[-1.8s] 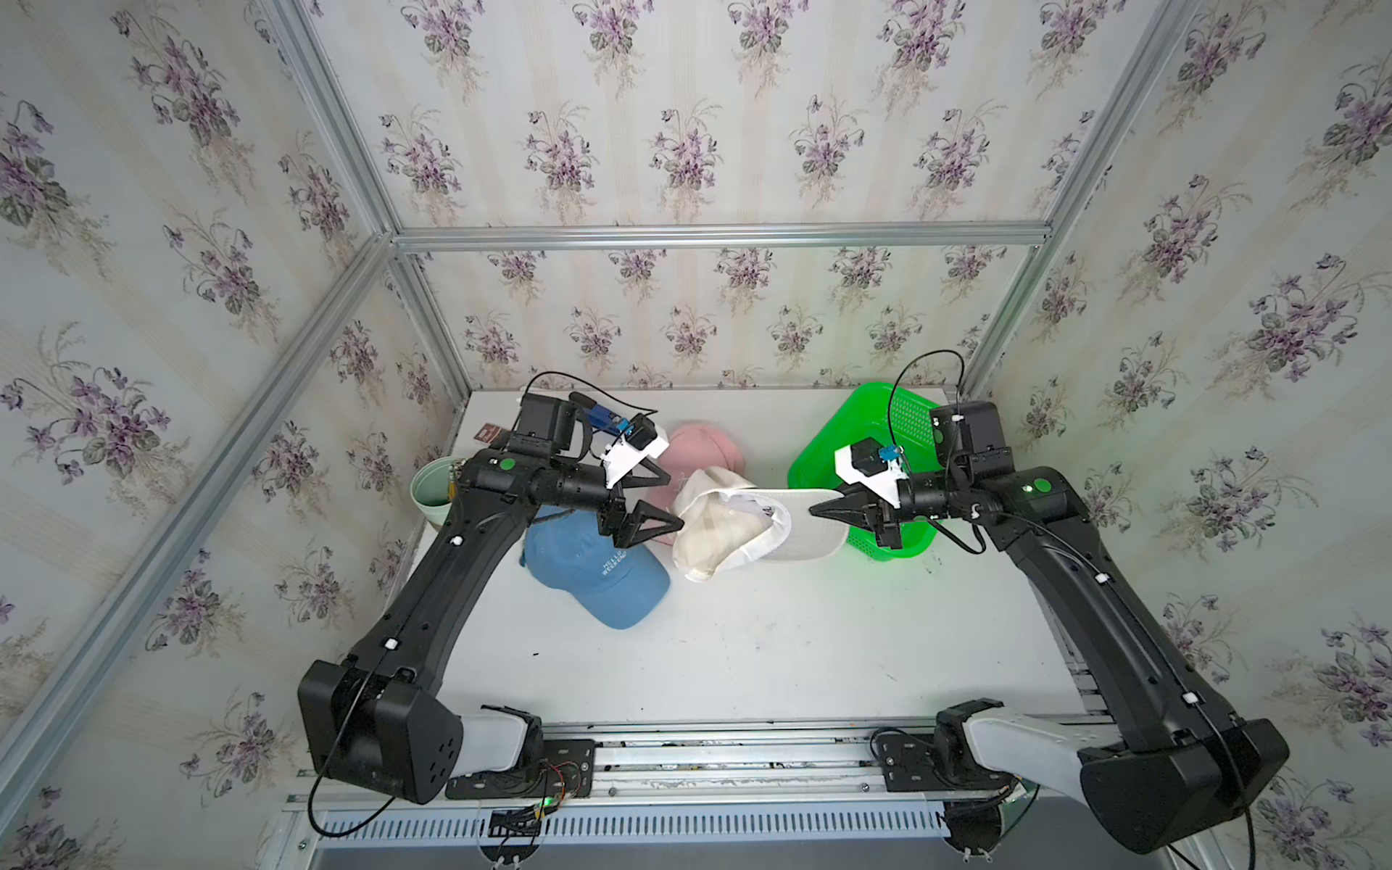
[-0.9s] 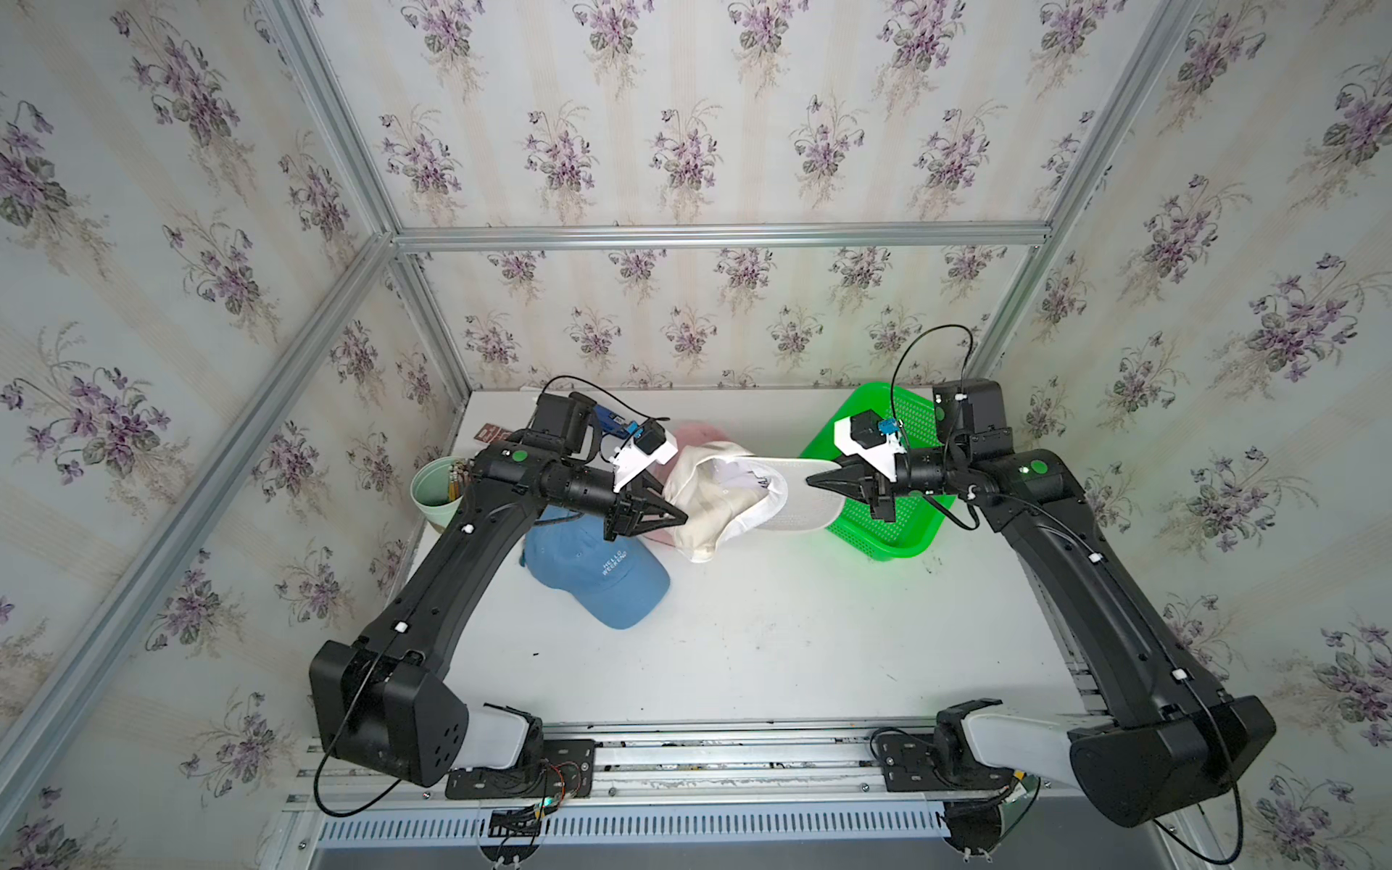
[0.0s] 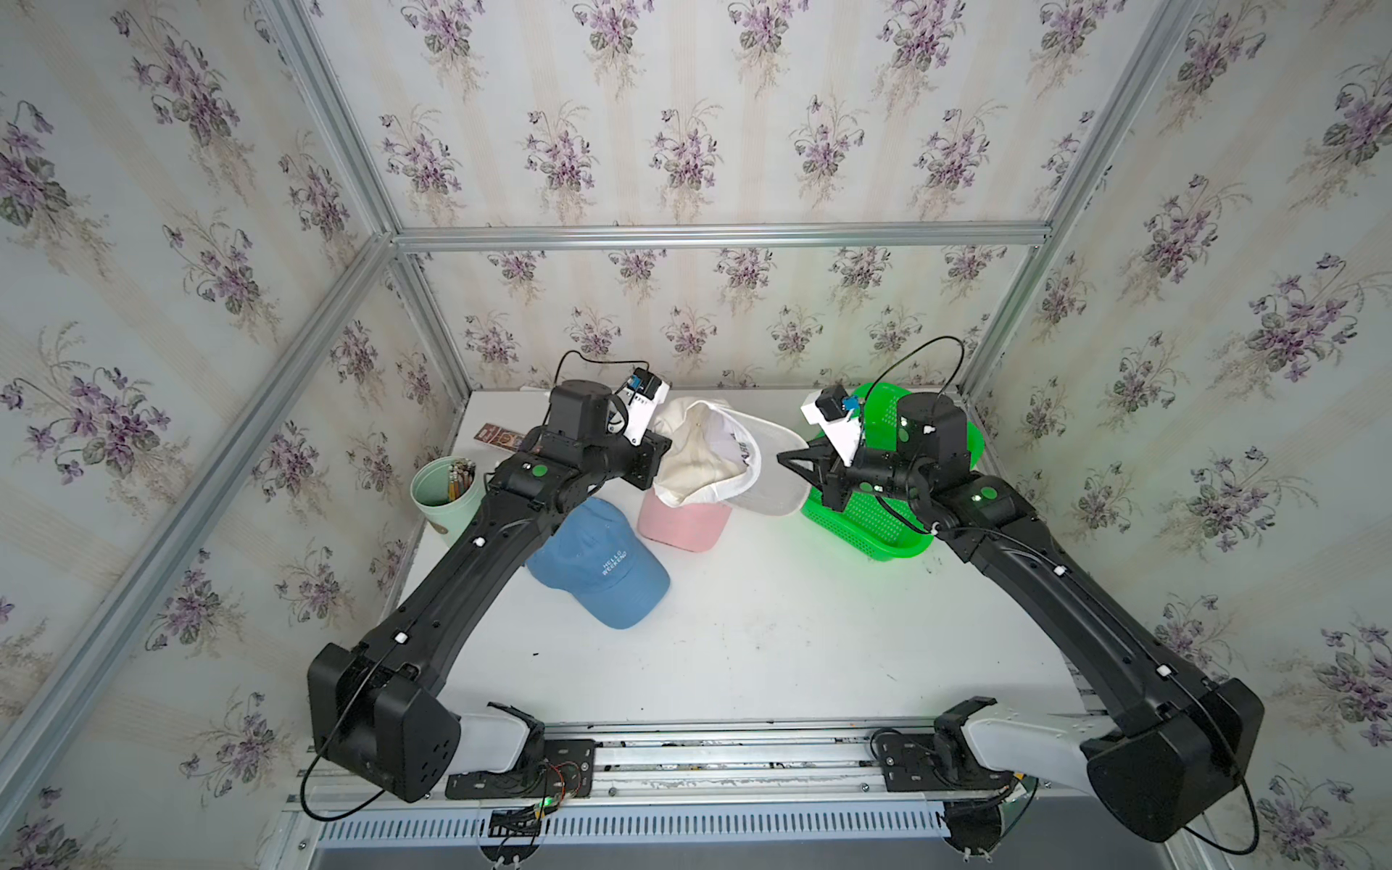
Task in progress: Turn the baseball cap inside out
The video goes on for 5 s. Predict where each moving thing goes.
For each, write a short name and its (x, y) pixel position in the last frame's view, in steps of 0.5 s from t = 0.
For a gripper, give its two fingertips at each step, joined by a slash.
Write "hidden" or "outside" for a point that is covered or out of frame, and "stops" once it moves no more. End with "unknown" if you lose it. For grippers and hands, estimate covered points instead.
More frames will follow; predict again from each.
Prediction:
cream baseball cap: (726, 455) (724, 445) (722, 436) (733, 433) (747, 432) (762, 444) (764, 463) (768, 463) (766, 422) (740, 408) (709, 423)
robot's left gripper: (664, 441)/(669, 443) (649, 399)/(654, 400) (627, 401)/(645, 403) (641, 425)/(672, 432) (642, 433)/(683, 456) (653, 460)/(684, 499) (667, 462)/(686, 511) (680, 489)/(683, 503) (669, 457)/(671, 459) (629, 419)/(632, 419) (625, 431)/(634, 429)
robot's right gripper: (780, 457)/(781, 454) (755, 437)/(758, 436) (757, 436)/(760, 435) (786, 417)/(788, 416) (809, 440)/(810, 438) (837, 441)/(837, 438) (845, 453)/(844, 450) (846, 445)/(845, 442) (852, 436)/(851, 434) (805, 402)/(807, 401) (755, 424)/(758, 423)

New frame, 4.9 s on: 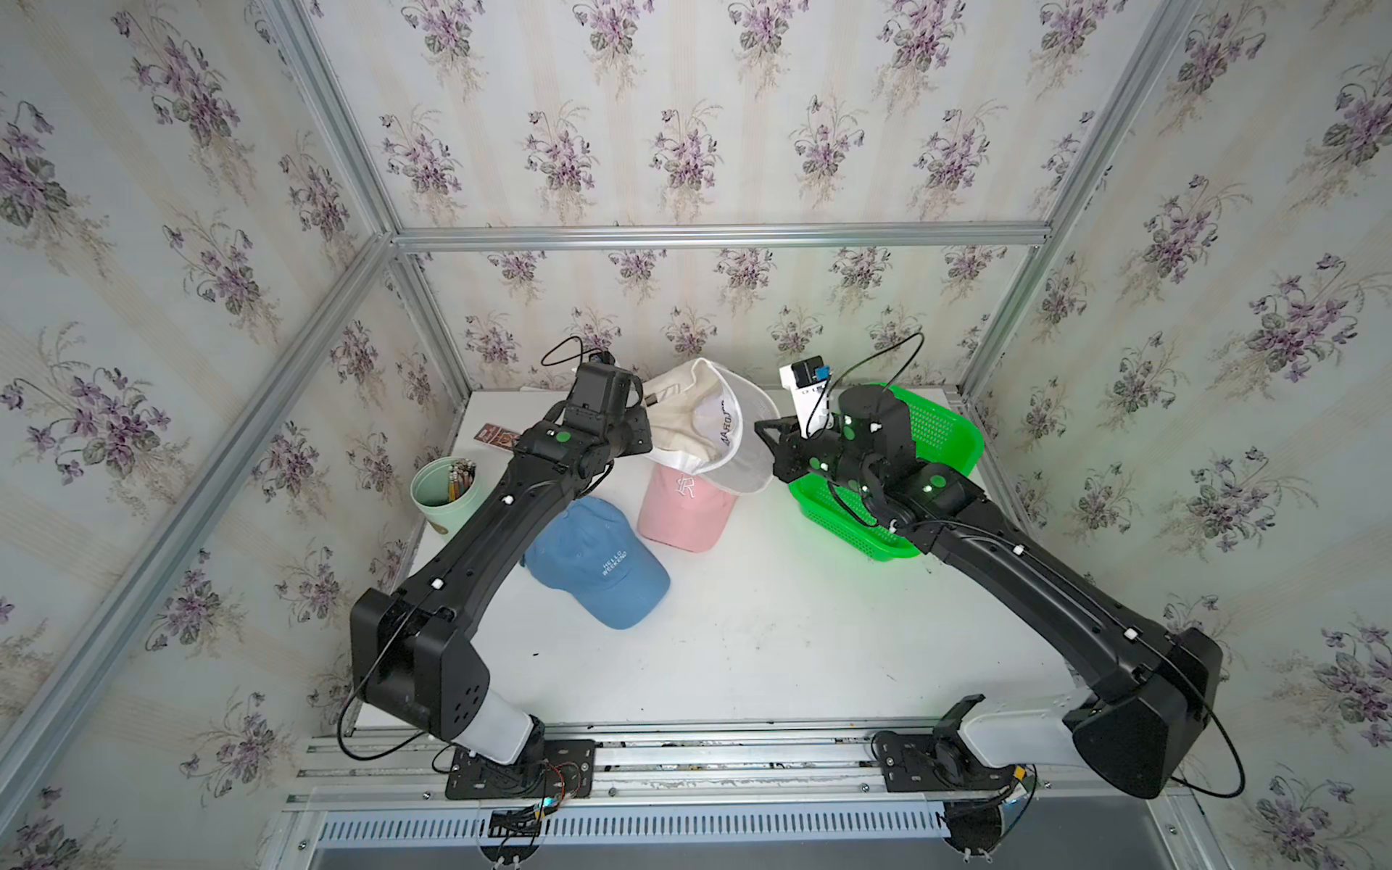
cream baseball cap: (709, 422) (710, 427) (710, 432) (704, 440) (707, 454) (735, 433) (749, 425) (738, 450) (731, 466) stops
robot's left gripper: (627, 426)/(632, 425) (619, 443)/(634, 438) (642, 449)/(661, 445) (685, 448)/(707, 447) (699, 441)/(721, 439) (732, 435)/(753, 434) (688, 403)/(718, 407) (668, 418)/(700, 438) (676, 426)/(686, 432) (683, 430)/(686, 432) (691, 442)/(693, 444)
robot's right gripper: (759, 424)/(762, 423) (741, 444)/(744, 443) (751, 431)/(755, 429) (741, 435)/(743, 434) (732, 457)/(735, 455) (766, 436)/(768, 435) (799, 425)/(801, 424) (788, 439)/(790, 438) (786, 453)/(787, 452) (791, 457)/(792, 456) (795, 453)/(806, 448)

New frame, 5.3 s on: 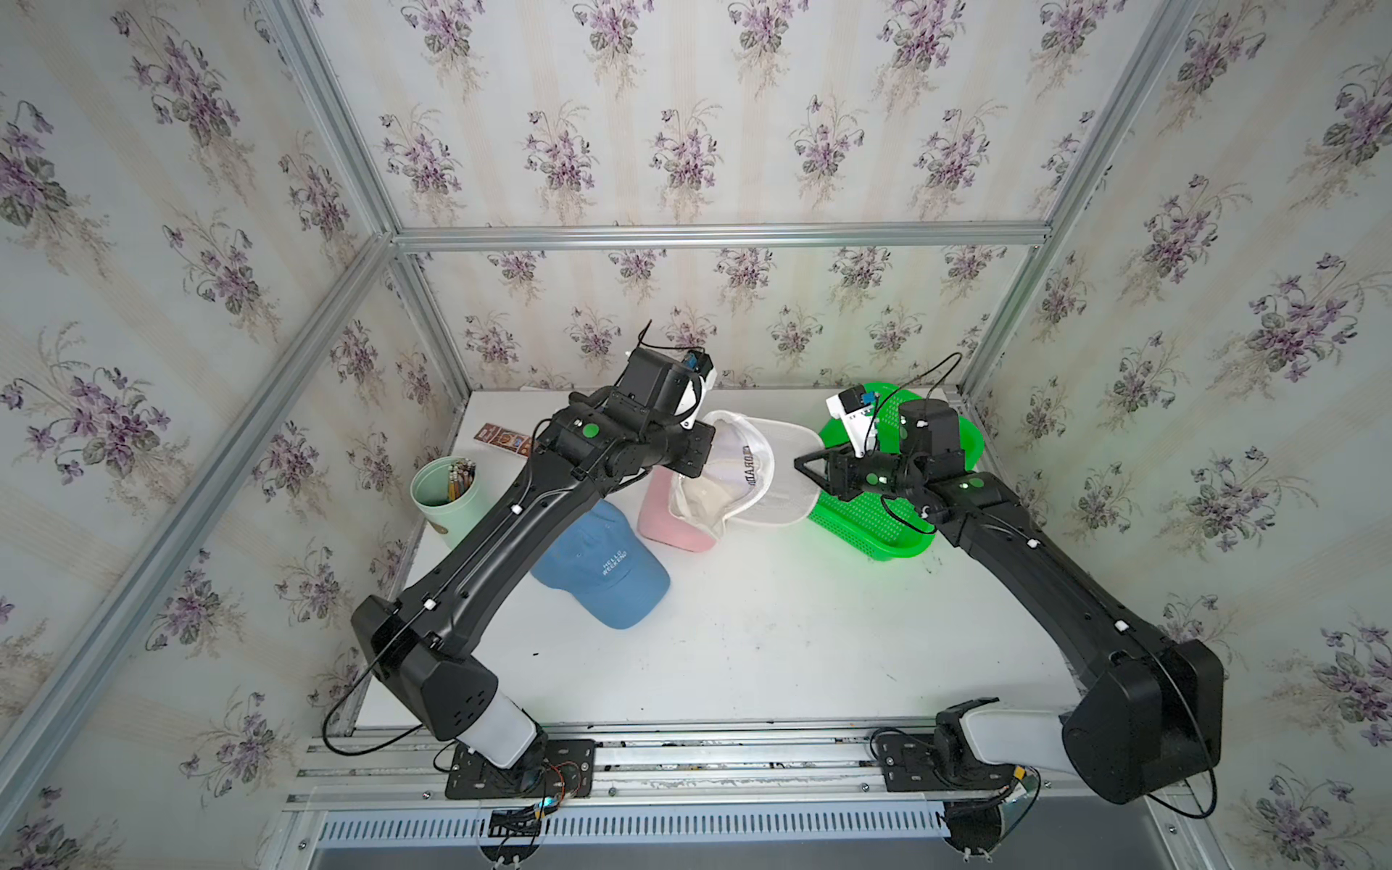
cream baseball cap: (739, 470) (730, 471) (723, 471) (712, 472) (698, 481) (699, 495) (702, 504) (700, 505) (702, 506) (709, 509) (726, 511)
robot's left gripper: (698, 438)/(701, 439) (707, 434)/(710, 435) (714, 429)/(717, 430) (715, 441)/(718, 441) (724, 456)/(727, 457) (723, 466)/(726, 466) (701, 456)/(704, 456) (703, 457)/(706, 456) (704, 453)/(706, 452) (709, 458)/(712, 457) (710, 467)/(733, 460)
robot's right gripper: (797, 463)/(806, 458) (809, 453)/(826, 445) (746, 503)/(747, 502) (699, 470)/(700, 469) (701, 440)/(703, 439) (678, 443)/(680, 442) (741, 451)/(757, 438) (725, 509)/(742, 482) (689, 515)/(710, 484) (700, 482)/(709, 471) (727, 481)/(730, 477)

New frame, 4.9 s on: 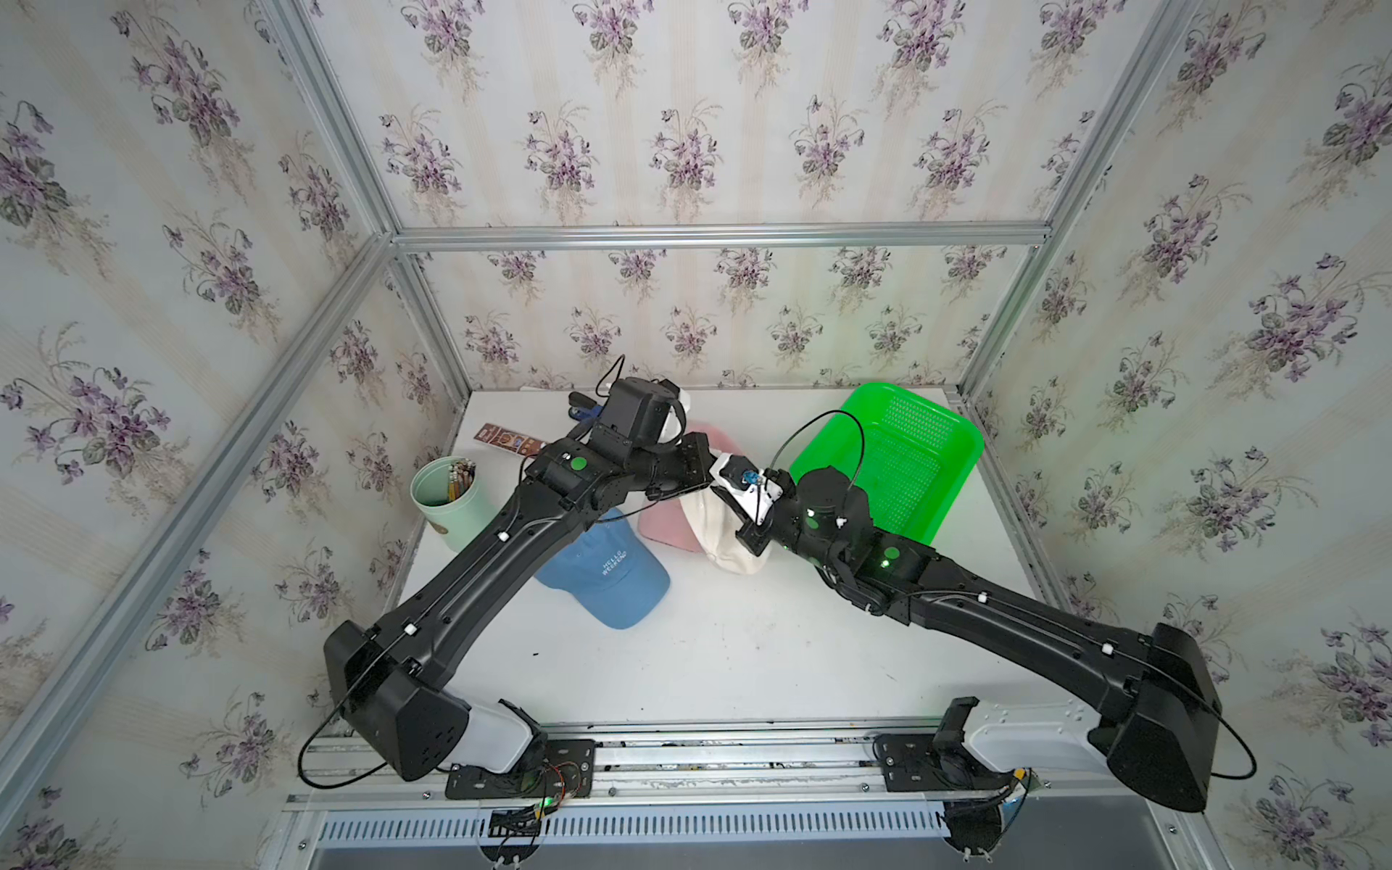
cream baseball cap: (720, 511) (742, 511) (776, 489) (792, 503) (804, 518) (802, 525) (797, 544) (745, 470) (695, 402) (686, 405) (691, 426)
robot's left gripper: (717, 467)/(721, 466) (682, 448)/(737, 447) (649, 445)/(697, 487) (685, 459)/(703, 522) (726, 505)/(727, 543) (731, 546)/(731, 550) (733, 564)/(733, 567) (697, 453)/(699, 453) (686, 419)/(687, 416) (685, 422)/(686, 419) (701, 430)/(702, 427)
robot's right gripper: (714, 485)/(717, 481) (740, 469)/(743, 465) (785, 449)/(786, 445) (803, 465)/(803, 461) (805, 475)/(805, 470) (804, 468)/(803, 462) (830, 422)/(839, 405) (856, 404)/(882, 395) (736, 493)/(765, 460) (720, 477)/(752, 445) (731, 449)/(733, 447)

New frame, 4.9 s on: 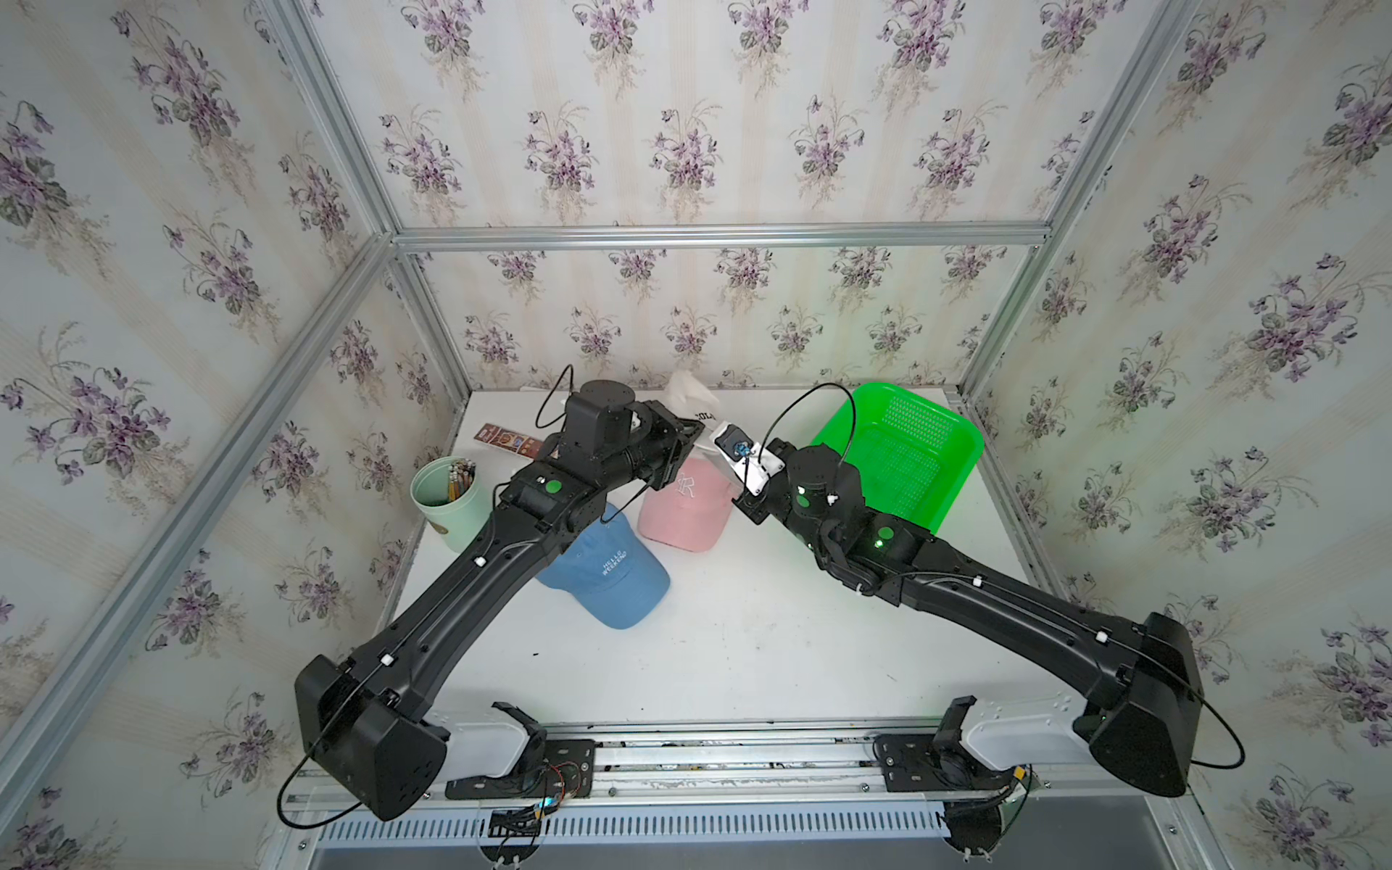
cream baseball cap: (689, 420) (703, 452) (713, 446) (710, 462) (715, 456) (723, 447) (725, 452) (727, 458) (743, 444) (759, 472) (765, 510)
robot's left gripper: (701, 428)/(702, 425) (696, 428)/(725, 402) (685, 472)/(697, 468) (693, 430)/(699, 427) (736, 434)/(740, 430) (722, 411)/(729, 406) (680, 415)/(693, 412) (666, 398)/(682, 395) (667, 404)/(689, 400) (646, 410)/(673, 405) (582, 410)/(647, 409)
robot's right gripper: (731, 448)/(733, 446) (752, 455)/(754, 452) (759, 439)/(761, 436) (744, 462)/(746, 460) (756, 447)/(758, 445) (775, 435)/(776, 434) (786, 444)/(787, 443) (785, 459)/(786, 457) (795, 440)/(797, 438) (811, 465)/(813, 464) (802, 495)/(805, 493)

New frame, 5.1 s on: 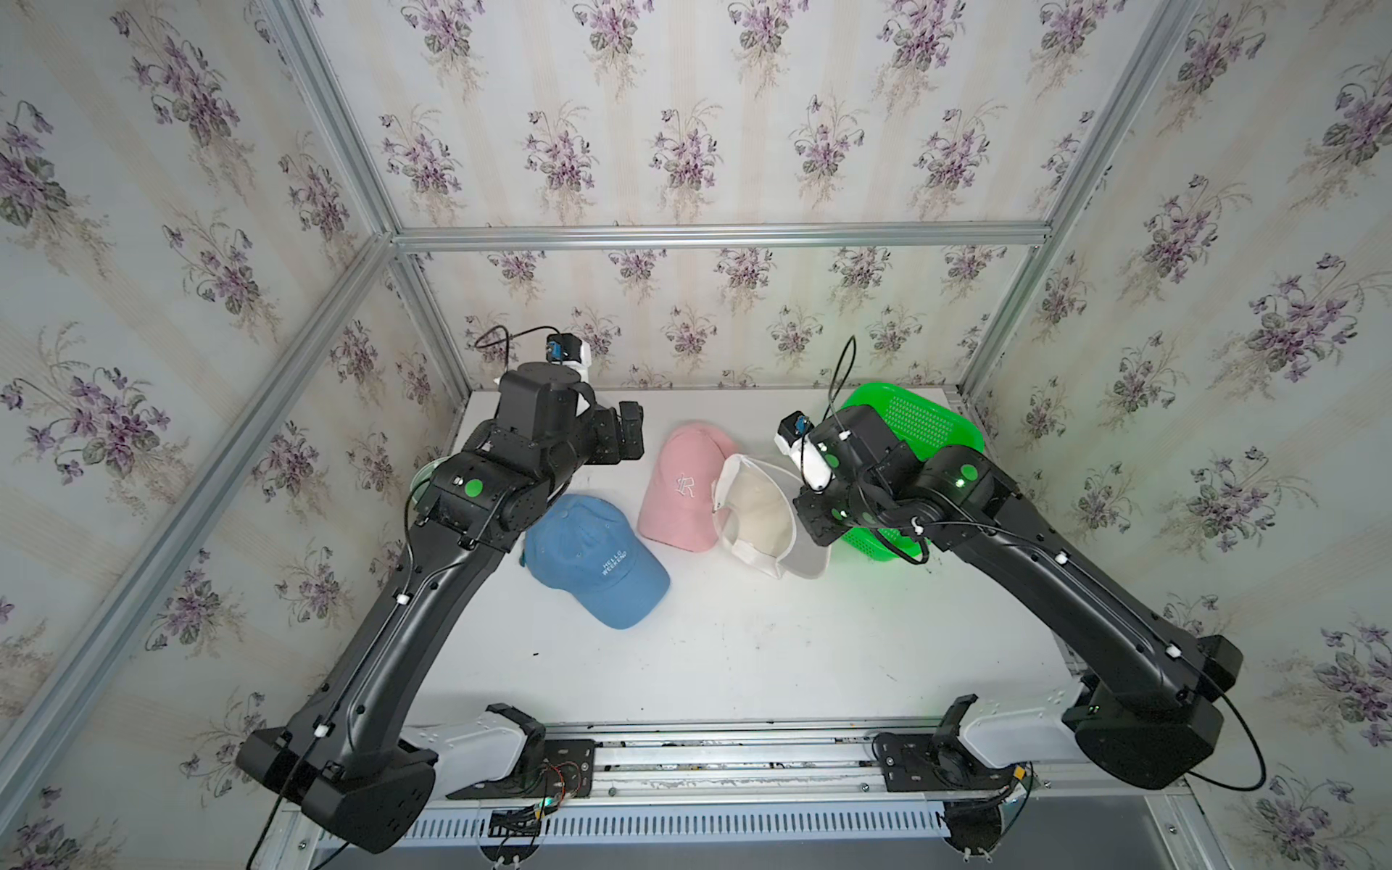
cream baseball cap: (766, 518) (755, 538) (744, 558) (737, 572) stops
green plastic basket: (883, 468) (883, 468) (883, 468) (883, 468) (883, 468) (883, 468) (883, 468) (878, 461) (875, 453) (873, 446) (870, 439)
robot's left gripper: (574, 413)/(639, 411) (556, 421)/(619, 414) (530, 426)/(590, 411) (508, 437)/(565, 415) (508, 424)/(565, 404) (539, 418)/(601, 412) (568, 414)/(628, 412) (566, 416)/(626, 414) (560, 423)/(621, 421) (498, 455)/(560, 447) (491, 497)/(549, 495)
robot's right gripper: (802, 501)/(805, 499) (788, 520)/(791, 517) (750, 557)/(753, 554) (694, 614)/(707, 596) (654, 665)/(675, 634) (826, 492)/(861, 493) (925, 505)/(958, 526) (925, 509)/(936, 517) (915, 462)/(932, 475) (914, 448)/(964, 469) (907, 492)/(959, 505)

